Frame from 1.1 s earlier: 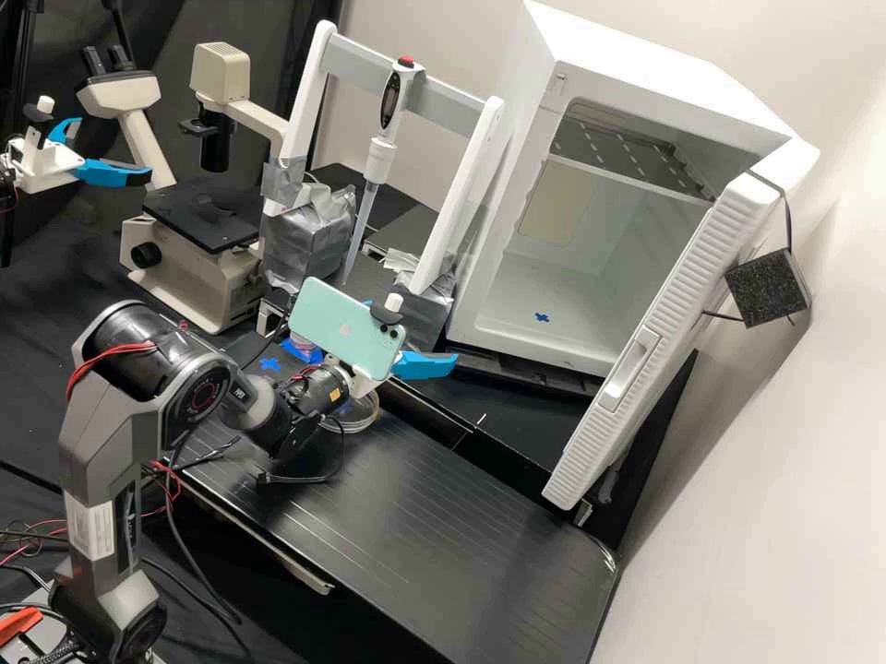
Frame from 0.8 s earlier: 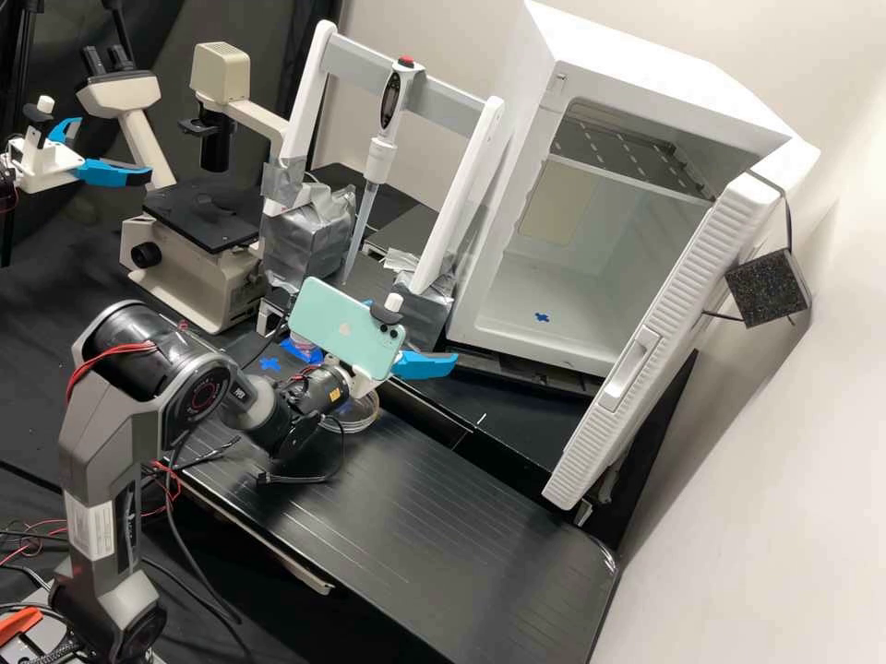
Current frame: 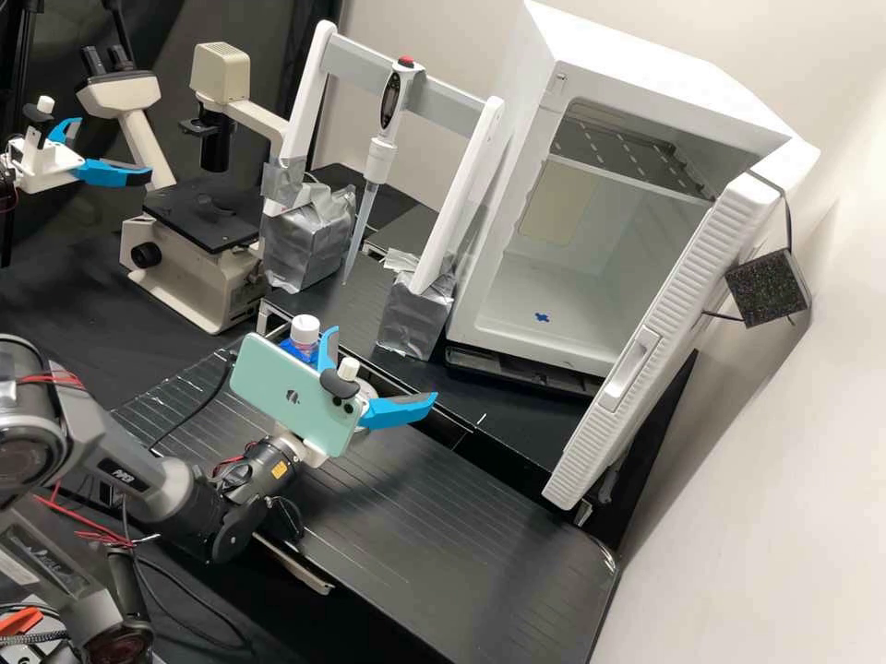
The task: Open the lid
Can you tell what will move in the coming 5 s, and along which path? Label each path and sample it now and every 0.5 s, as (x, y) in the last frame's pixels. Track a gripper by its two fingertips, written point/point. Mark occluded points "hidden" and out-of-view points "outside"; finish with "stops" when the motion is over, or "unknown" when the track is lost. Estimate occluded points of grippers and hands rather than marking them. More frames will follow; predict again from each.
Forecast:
clear petri dish lid: (345, 401) (345, 401) (345, 401) (345, 401) (345, 401) (344, 400) (342, 398) (349, 400) (368, 403) (417, 432) (428, 446)
robot's right gripper: (430, 395)/(360, 346) (403, 396)/(331, 352) (396, 401)/(324, 361) (393, 405)/(320, 367) (385, 402)/(334, 375) (385, 403)/(334, 375) (384, 403)/(333, 375) (393, 406)/(342, 377) (409, 415)/(360, 380) (456, 454)/(413, 409) (475, 482)/(415, 419)

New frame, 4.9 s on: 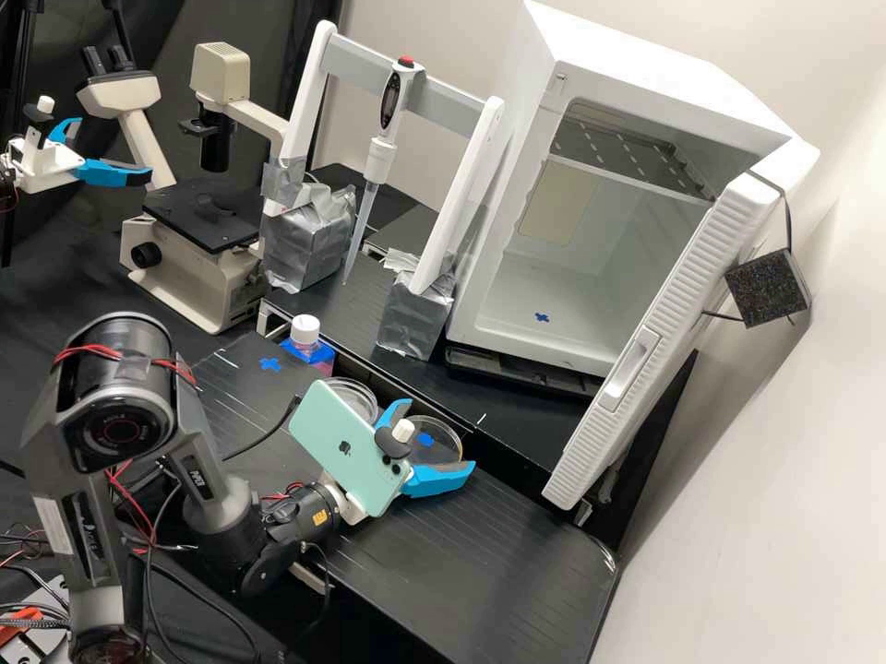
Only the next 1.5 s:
robot's right gripper: (467, 469)/(425, 424) (476, 479)/(416, 418) (472, 456)/(411, 391) (409, 367)/(333, 314)

